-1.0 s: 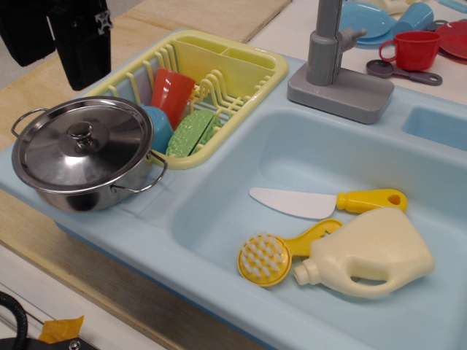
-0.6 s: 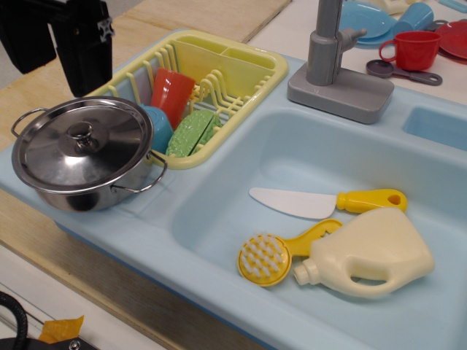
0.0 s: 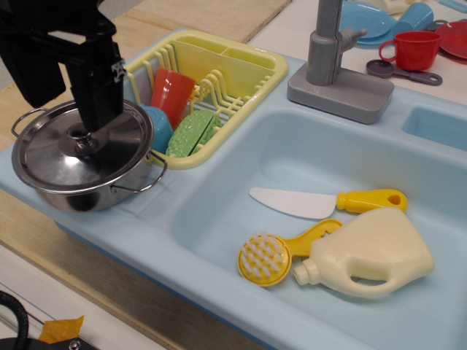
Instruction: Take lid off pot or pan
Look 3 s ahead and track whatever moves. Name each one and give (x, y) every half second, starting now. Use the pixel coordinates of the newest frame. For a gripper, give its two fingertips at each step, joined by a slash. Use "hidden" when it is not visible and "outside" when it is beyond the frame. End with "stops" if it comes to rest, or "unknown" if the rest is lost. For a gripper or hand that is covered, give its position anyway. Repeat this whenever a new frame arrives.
steel pot lid: (82, 144) (83, 140) (88, 117) (92, 94) (97, 71) (145, 61) (182, 76)
black robot gripper: (48, 100)/(104, 124) (55, 115)/(107, 135) (66, 100)/(108, 116) (77, 86)/(108, 97) (88, 72)/(108, 79) (137, 61)/(154, 66) (167, 57)/(188, 63)

